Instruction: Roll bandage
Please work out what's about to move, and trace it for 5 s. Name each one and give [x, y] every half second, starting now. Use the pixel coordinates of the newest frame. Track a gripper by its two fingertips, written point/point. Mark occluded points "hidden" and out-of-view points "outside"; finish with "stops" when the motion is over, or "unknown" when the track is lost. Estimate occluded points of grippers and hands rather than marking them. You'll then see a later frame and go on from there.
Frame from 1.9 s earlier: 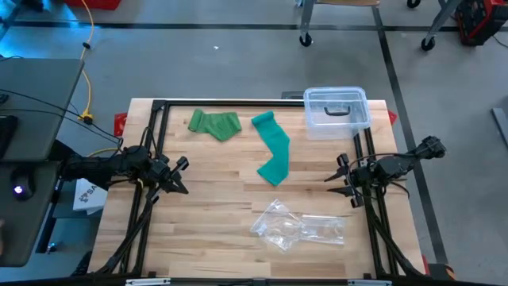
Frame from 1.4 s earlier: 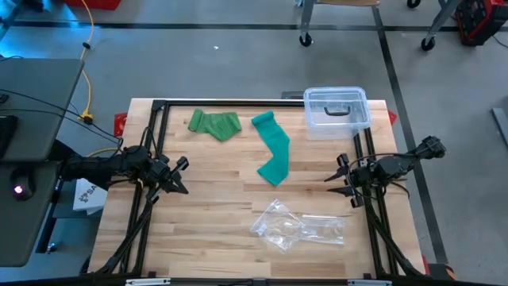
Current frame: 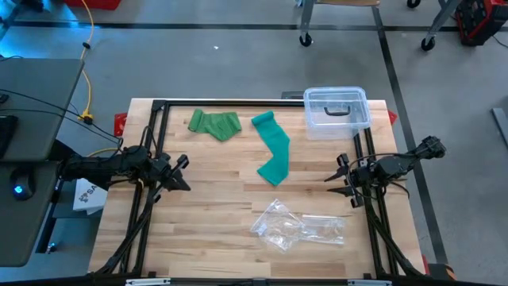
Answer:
robot's left gripper: [191, 190]/[191, 190] [199, 169]/[199, 169] [200, 159]/[200, 159] [199, 152]/[199, 152] [197, 143]/[197, 143] [196, 142]/[196, 142] [198, 144]/[198, 144] [199, 144]/[199, 144] [199, 143]/[199, 143] [199, 143]/[199, 143] [202, 145]/[203, 145]
robot's right gripper: [326, 190]/[324, 182] [325, 189]/[324, 180] [352, 184]/[351, 174] [329, 152]/[328, 146] [297, 153]/[298, 148] [267, 132]/[268, 126] [254, 122]/[255, 116] [261, 118]/[264, 113] [266, 117]/[271, 110] [266, 122]/[271, 115] [263, 124]/[264, 121]

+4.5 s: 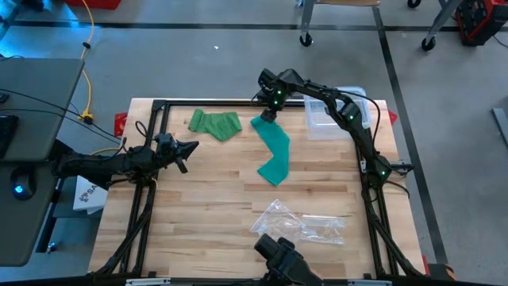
teal elastic bandage: [275, 149] [272, 150] [271, 150] [271, 150] [271, 150] [271, 150] [271, 150] [260, 147] [249, 144] [246, 166] [250, 166]
robot's left gripper: [199, 143]/[199, 143] [202, 145]/[203, 145] [209, 144]/[209, 144] [211, 145]/[213, 146] [215, 144]/[216, 145] [216, 144]/[217, 145] [218, 145]/[219, 147] [222, 136]/[224, 138] [224, 131]/[226, 134] [226, 150]/[228, 161] [236, 151]/[239, 166]
robot's right gripper: [266, 122]/[271, 115] [263, 124]/[264, 121] [261, 123]/[261, 123] [262, 123]/[263, 122] [255, 124]/[255, 116] [251, 129]/[250, 121] [255, 129]/[254, 123] [255, 123]/[255, 123] [256, 122]/[256, 122] [260, 150]/[260, 149] [265, 154]/[265, 154]

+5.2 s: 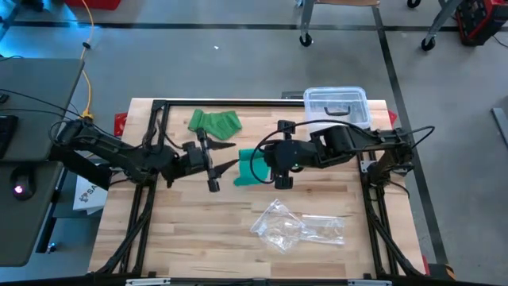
teal elastic bandage: [252, 166] [252, 165] [252, 165] [253, 165] [252, 167] [251, 172] [249, 178] [247, 184] [245, 188] [245, 189] [257, 205]
robot's left gripper: [237, 144]/[240, 159] [246, 143]/[248, 155] [250, 144]/[252, 156] [252, 152]/[252, 154] [249, 151]/[249, 153] [241, 172]/[241, 175] [236, 182]/[235, 184] [238, 177]/[238, 179] [239, 177]/[238, 180] [239, 178]/[238, 182] [240, 171]/[239, 184]
robot's right gripper: [265, 154]/[265, 154] [264, 154]/[264, 153] [263, 155]/[263, 154] [264, 158]/[264, 155] [273, 160]/[276, 144] [288, 178]/[289, 161] [269, 186]/[268, 168] [258, 196]/[255, 172] [251, 189]/[250, 174] [251, 182]/[251, 179] [251, 183]/[251, 169]

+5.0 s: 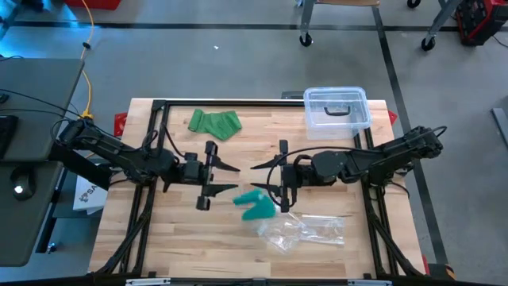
teal elastic bandage: [257, 205] [259, 205] [262, 206] [264, 205] [265, 204] [266, 202] [267, 200] [267, 199] [267, 190] [256, 172] [256, 169]
robot's left gripper: [240, 171]/[239, 184] [235, 175]/[235, 184] [249, 185]/[249, 193] [250, 191]/[250, 199] [251, 191]/[250, 199] [253, 189]/[251, 198] [250, 181]/[249, 192] [249, 183]/[249, 190] [251, 179]/[251, 184] [240, 163]/[241, 170] [240, 156]/[241, 162]
robot's right gripper: [251, 183]/[251, 169] [267, 191]/[266, 180] [263, 198]/[263, 190] [264, 202]/[264, 193] [265, 202]/[264, 193] [263, 195]/[263, 188] [262, 194]/[262, 188] [262, 193]/[263, 186] [278, 186]/[278, 178] [283, 188]/[284, 179] [275, 188]/[277, 178]

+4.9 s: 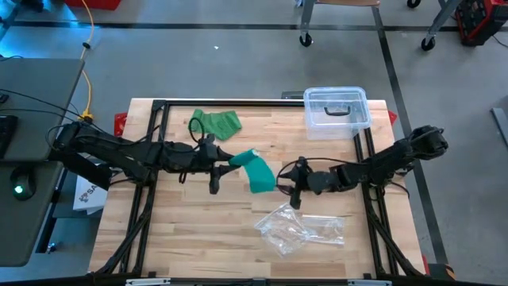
teal elastic bandage: [256, 170] [256, 166] [256, 162] [254, 163] [252, 168] [253, 171] [253, 176] [246, 182] [243, 180] [250, 157] [250, 171]
robot's left gripper: [240, 158]/[241, 165] [240, 151]/[241, 158] [240, 149]/[240, 156] [240, 152]/[240, 159] [233, 163]/[233, 170] [221, 159]/[221, 167] [230, 161]/[230, 169] [232, 172]/[232, 180] [224, 139]/[227, 147] [232, 138]/[234, 145] [234, 166]/[234, 173]
robot's right gripper: [276, 187]/[277, 178] [270, 179]/[273, 167] [266, 187]/[266, 178] [262, 182]/[264, 172] [266, 174]/[266, 174] [278, 174]/[278, 174] [276, 197]/[276, 197] [276, 178]/[275, 173] [273, 171]/[275, 161] [267, 175]/[270, 162] [268, 184]/[270, 169]

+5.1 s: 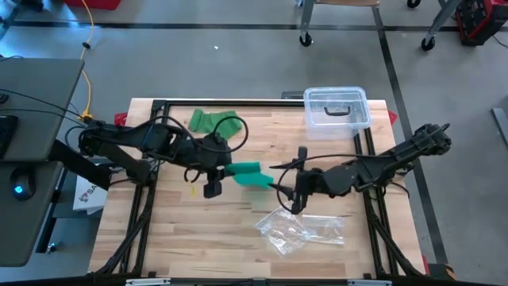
teal elastic bandage: [250, 175] [253, 167] [259, 173] [262, 192] [260, 192] [261, 184] stops
robot's left gripper: [234, 165]/[234, 172] [237, 142]/[237, 149] [241, 158]/[241, 165] [246, 169]/[246, 176] [255, 159]/[254, 163] [254, 160]/[254, 164] [254, 161]/[253, 165] [254, 165]/[253, 171] [242, 165]/[242, 179] [262, 165]/[262, 181] [265, 170]/[264, 184]
robot's right gripper: [267, 184]/[269, 169] [266, 175]/[267, 160] [277, 188]/[277, 172] [278, 189]/[279, 173] [272, 172]/[274, 155] [272, 171]/[273, 156] [268, 178]/[267, 167] [268, 173]/[267, 169] [268, 170]/[268, 167] [270, 179]/[270, 176] [272, 179]/[272, 176]

